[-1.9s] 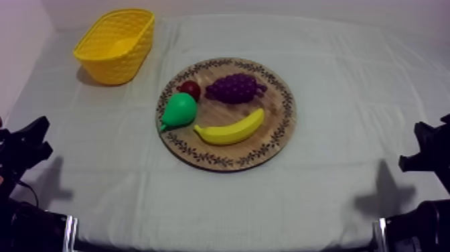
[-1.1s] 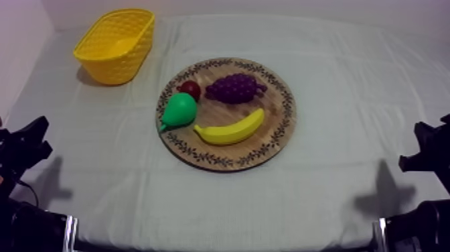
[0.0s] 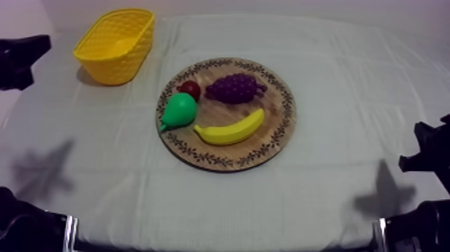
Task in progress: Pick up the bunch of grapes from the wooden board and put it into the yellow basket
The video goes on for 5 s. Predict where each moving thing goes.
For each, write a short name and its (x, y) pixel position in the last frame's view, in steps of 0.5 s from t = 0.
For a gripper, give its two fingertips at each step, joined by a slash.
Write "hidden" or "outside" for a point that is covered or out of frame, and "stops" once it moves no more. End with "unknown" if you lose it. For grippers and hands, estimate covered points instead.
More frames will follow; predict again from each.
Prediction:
robot's left gripper: (49, 48)/(49, 48) (93, 12)/(93, 12) outside (185, 13)/(185, 13) (208, 8)/(208, 8) (209, 15)/(209, 15) (197, 17)/(213, 50) (198, 29)/(216, 69) (213, 52)/(230, 91) (218, 63)/(234, 100) (222, 69)/(238, 104)

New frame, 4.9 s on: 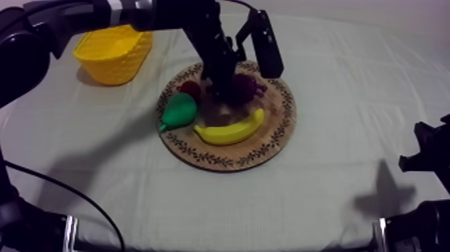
purple bunch of grapes: (236, 89) (236, 89) (236, 89) (236, 89) (236, 89) (233, 81) (224, 72) (204, 40) (150, 23) (96, 14) (87, 6)
robot's left gripper: (222, 69)/(237, 104) (225, 71)/(241, 105) (224, 74)/(241, 106) (226, 79)/(238, 102) (226, 80)/(238, 102) (222, 72)/(235, 95) (207, 65)/(226, 87) (194, 42)/(223, 62) (122, 28)/(151, 35) (74, 24)/(103, 21) (75, 12)/(102, 8)

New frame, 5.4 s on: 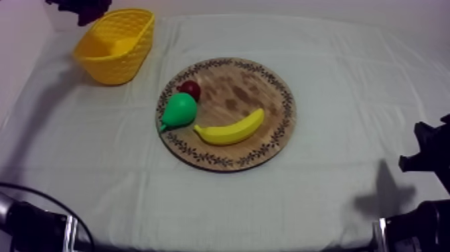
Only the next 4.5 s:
purple bunch of grapes: (94, 5) (102, 13) (111, 26) (117, 42) (122, 54) stops
robot's left gripper: (84, 11)/(109, 8) (93, 23)/(117, 21) (102, 35)/(125, 34) (101, 35)/(135, 35) (100, 39)/(122, 38) (72, 65)/(78, 65) (45, 100)/(45, 100) (42, 125)/(42, 125) (37, 124)/(37, 124) (43, 125)/(43, 125)

